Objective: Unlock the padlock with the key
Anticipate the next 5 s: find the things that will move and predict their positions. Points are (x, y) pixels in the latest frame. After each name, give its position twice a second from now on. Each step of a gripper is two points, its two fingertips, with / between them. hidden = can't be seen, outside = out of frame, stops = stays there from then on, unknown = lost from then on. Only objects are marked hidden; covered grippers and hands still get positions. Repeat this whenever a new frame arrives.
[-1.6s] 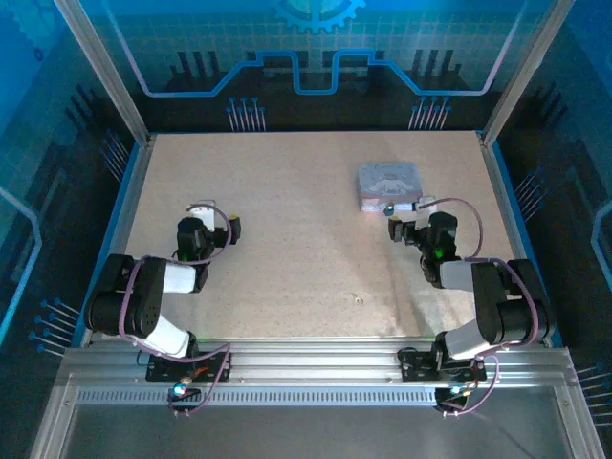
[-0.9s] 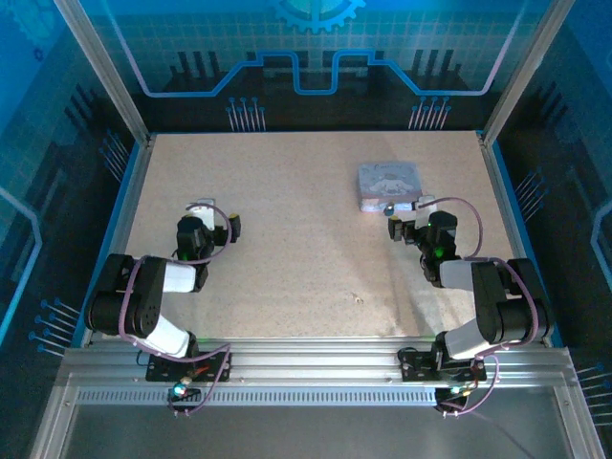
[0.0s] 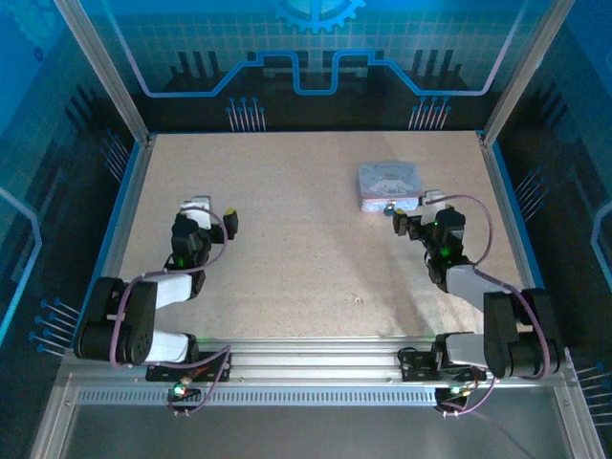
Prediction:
light blue tin box: (389, 186) (389, 186) (389, 186) (389, 186) (389, 186) (387, 186) (376, 191) (345, 208) (317, 228) (312, 231) (308, 233)
small blue padlock: (389, 209) (389, 209) (389, 209) (389, 209) (389, 209) (387, 208) (376, 214) (349, 230) (327, 251) (322, 253) (318, 255)
robot's left gripper: (196, 210)/(229, 210) (195, 189)/(226, 179) (274, 184)/(302, 177) (329, 180)/(353, 172) (353, 195)/(374, 186) (358, 196)/(377, 188) (346, 202)/(365, 193) (316, 222)/(337, 211) (291, 245)/(312, 234) (277, 250)/(301, 238) (262, 237)/(288, 226)
robot's right gripper: (401, 210)/(434, 206) (414, 200)/(445, 203) (413, 189)/(439, 197) (410, 176)/(432, 189) (402, 172)/(419, 186) (395, 174)/(413, 186) (383, 181)/(401, 191) (354, 197)/(373, 203) (324, 214)/(343, 217) (315, 220)/(336, 222) (333, 213)/(359, 211)

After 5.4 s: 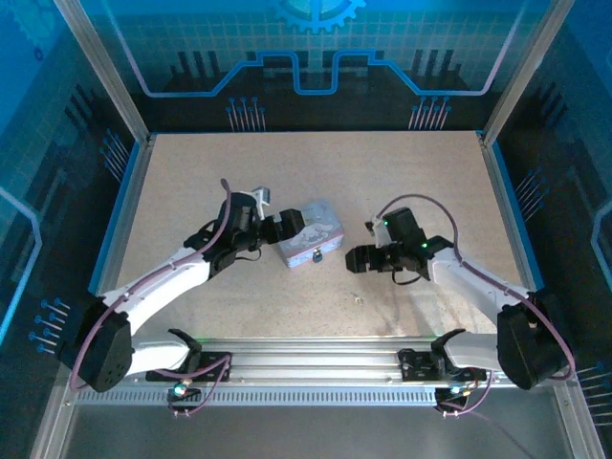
small metal key: (358, 299) (358, 299) hidden hidden hidden hidden (334, 266) (325, 242) (321, 232) stops
robot's left gripper: (276, 228)/(302, 220) (292, 226)/(317, 220) (292, 225)/(317, 219) (292, 225)/(317, 219) (292, 226)/(317, 219) (291, 225)/(316, 218) (290, 220)/(313, 212) (304, 221)/(321, 211) (317, 223)/(327, 217) (322, 219)/(323, 218) (322, 218)/(323, 218)
robot's right gripper: (349, 262)/(370, 260) (353, 293)/(370, 291) (349, 297)/(362, 294) (352, 304)/(364, 300) (356, 304)/(362, 302) (356, 300)/(356, 300) (342, 279)/(342, 278) (328, 244)/(328, 244) (324, 236)/(324, 236) (324, 235)/(324, 235) (328, 228)/(334, 228)

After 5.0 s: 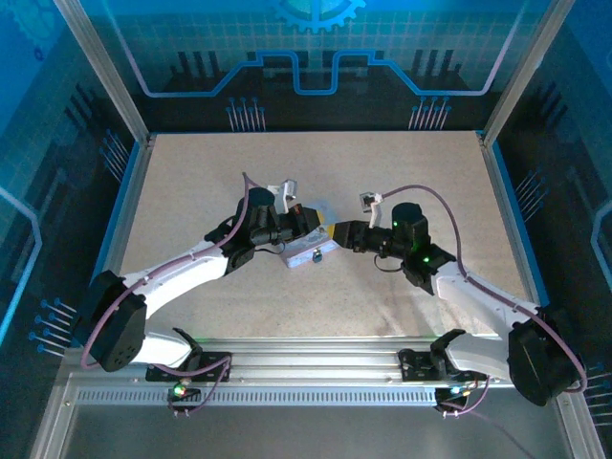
small blue padlock: (318, 255) (318, 255) (318, 255) (318, 255) (318, 255) (318, 255) (318, 255) (318, 255) (318, 255) (317, 256) (308, 264)
small metal key: (323, 229) (322, 229) (325, 229) (327, 230) (330, 230) (344, 245) (357, 261) (369, 273) (375, 275) (378, 276) (380, 276)
robot's left gripper: (322, 218)/(323, 218) (322, 218)/(322, 217) (322, 218)/(322, 217) (322, 217)/(322, 217) (312, 219)/(322, 215) (301, 249)/(314, 245) (301, 262)/(318, 258) (322, 224)/(341, 224) (330, 221)/(350, 224) (332, 229)/(352, 235) (331, 242)/(350, 250)
robot's right gripper: (328, 229)/(334, 229) (322, 233)/(327, 233) (320, 231)/(323, 231) (323, 230)/(323, 230) (333, 236)/(334, 236) (355, 260)/(355, 260) (362, 274)/(362, 274) (373, 276)/(373, 276) (379, 279)/(379, 279) stops

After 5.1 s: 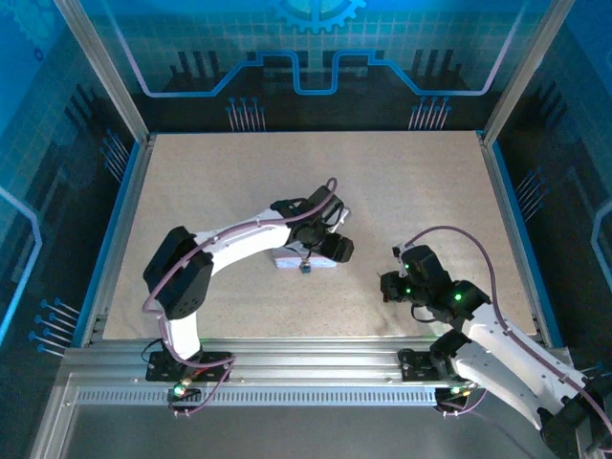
light blue tin box: (305, 241) (301, 245) (301, 245) (304, 242) (311, 233) (315, 229) stops
small blue padlock: (305, 267) (296, 271) hidden (298, 267) (300, 256) (301, 251) (301, 251) (301, 251) (301, 251) (301, 251) hidden
small metal key: (380, 276) (378, 278) (367, 276) (366, 276) (366, 276) (353, 262) (332, 240) (317, 224) stops
robot's left gripper: (327, 247)/(346, 255) (308, 262)/(328, 270) (280, 264)/(305, 267) (267, 265)/(291, 262) (277, 237)/(300, 233) (274, 241)/(298, 239) (271, 259)/(293, 259) (280, 253)/(300, 255) (286, 249)/(305, 253) (291, 251)/(308, 256) (296, 249)/(311, 254)
robot's right gripper: (383, 281)/(383, 281) (381, 282)/(381, 282) (370, 280)/(371, 280) (369, 280)/(369, 280) (369, 280)/(369, 280) (362, 278)/(363, 278) (334, 246)/(335, 246) (320, 227)/(320, 227) stops

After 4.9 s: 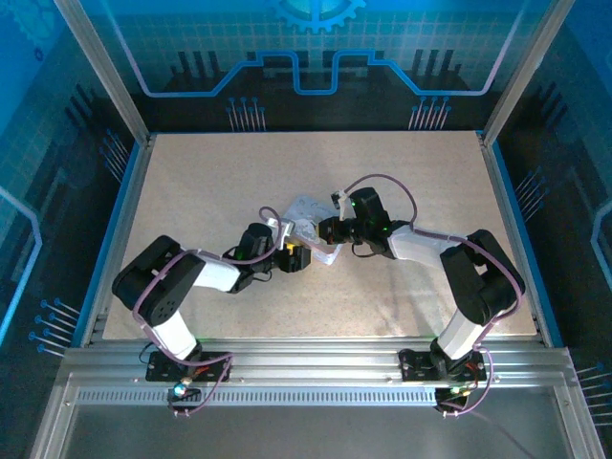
small metal key: (315, 225) (315, 225) (315, 225) (317, 227) (320, 229) (333, 251) (335, 270) (332, 268) (330, 262) stops
robot's left gripper: (295, 248)/(311, 253) (299, 249)/(312, 254) (305, 252)/(317, 256) (306, 252)/(314, 254) (308, 254)/(314, 255) (312, 255)/(317, 254) (315, 255)/(320, 253) stops
robot's right gripper: (318, 230)/(318, 230) (318, 230)/(318, 230) (318, 230)/(318, 230) (318, 230)/(318, 230) (324, 233)/(324, 233) (340, 254)/(340, 254) (338, 273)/(339, 273) (336, 270)/(336, 270) (334, 264)/(334, 264) stops

